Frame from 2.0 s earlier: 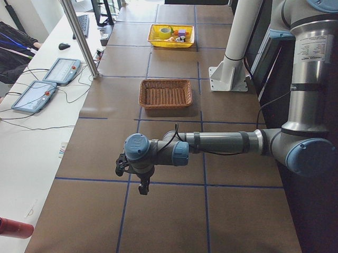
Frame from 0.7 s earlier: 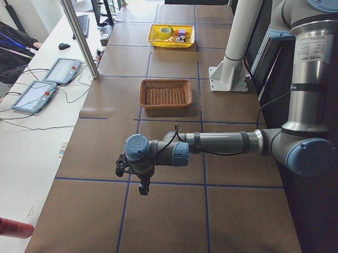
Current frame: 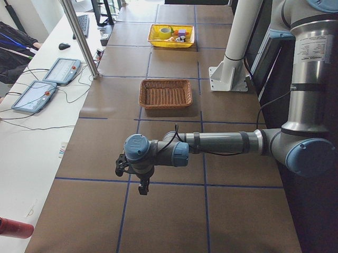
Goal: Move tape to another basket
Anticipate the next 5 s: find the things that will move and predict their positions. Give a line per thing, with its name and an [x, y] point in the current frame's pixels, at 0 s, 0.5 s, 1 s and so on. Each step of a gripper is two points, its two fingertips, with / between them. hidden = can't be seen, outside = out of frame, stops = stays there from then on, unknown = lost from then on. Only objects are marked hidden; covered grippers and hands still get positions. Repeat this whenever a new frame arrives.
robot's right gripper: [168, 2]/outside [168, 2]/outside [164, 1]/outside [161, 9]/[161, 5] [163, 21]/[164, 16] [165, 28]/[165, 23] [166, 32]/[166, 26] [165, 33]/[165, 28] [166, 34]/[166, 29] [166, 35]/[165, 30] [165, 34]/[165, 33]

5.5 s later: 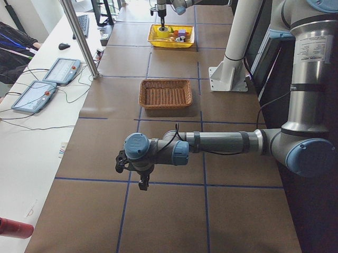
yellow tape roll: [163, 32] [161, 30] [159, 27] [159, 25] [165, 27] [173, 28] [183, 31] [188, 33] [191, 34] [194, 34] [194, 35]
robot's left gripper: [147, 185]/[150, 166] [144, 179]/[149, 161] [141, 154]/[146, 137] [147, 121]/[147, 105] [154, 92]/[151, 76] [165, 70]/[160, 54] [177, 51]/[171, 36] [186, 42]/[180, 29] [190, 39]/[184, 26] [193, 37]/[187, 24] [195, 37]/[188, 24]
robot's right gripper: [164, 32]/[164, 31] [163, 25]/[163, 25] [160, 24]/[160, 23] [160, 29]/[161, 29] [165, 33]/[166, 34] [175, 35]/[176, 37] [186, 39]/[186, 41] [191, 41]/[191, 43] [192, 42]/[192, 44] [194, 43]/[194, 45] [195, 44]/[195, 46]

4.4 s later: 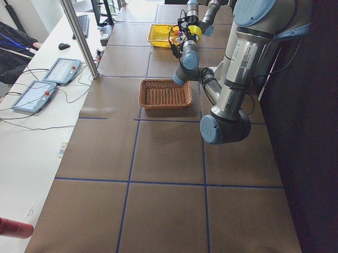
yellow tape roll: [193, 34] [194, 35] [195, 36] [196, 37] [192, 42] [188, 47] hidden hidden hidden [164, 92] [164, 94]
robot's left gripper: [192, 38]/[186, 25] [194, 37]/[188, 24] [194, 36]/[189, 25] [192, 31]/[192, 30] [192, 32]/[192, 32] [184, 41]/[184, 41] [176, 51]/[176, 51] [174, 69]/[173, 69] [169, 81]/[169, 81] [165, 88]/[165, 88] [166, 90]/[166, 89]
robot's right gripper: [194, 43]/[194, 45] [195, 44]/[195, 46] [196, 44]/[196, 46] [196, 41]/[197, 48] [195, 39]/[197, 49] [182, 37]/[185, 44] [167, 36]/[169, 39] [159, 37]/[160, 34] [160, 32]/[159, 27] [159, 28]/[158, 24] [159, 27]/[158, 23]

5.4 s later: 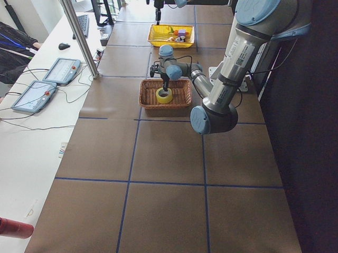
robot's left gripper: [167, 91]/[167, 90] [166, 93]/[167, 84] [166, 90]/[168, 80] [155, 96]/[160, 86] [140, 124]/[147, 111] [135, 160]/[141, 144] [140, 184]/[145, 165] [147, 193]/[152, 174] [147, 193]/[152, 174] [146, 194]/[151, 175] [145, 195]/[150, 176]
robot's right gripper: [159, 27]/[158, 23] [159, 27]/[158, 22] [159, 23]/[158, 19] [162, 10]/[160, 6] [168, 4]/[166, 1] [170, 5]/[169, 2] stops

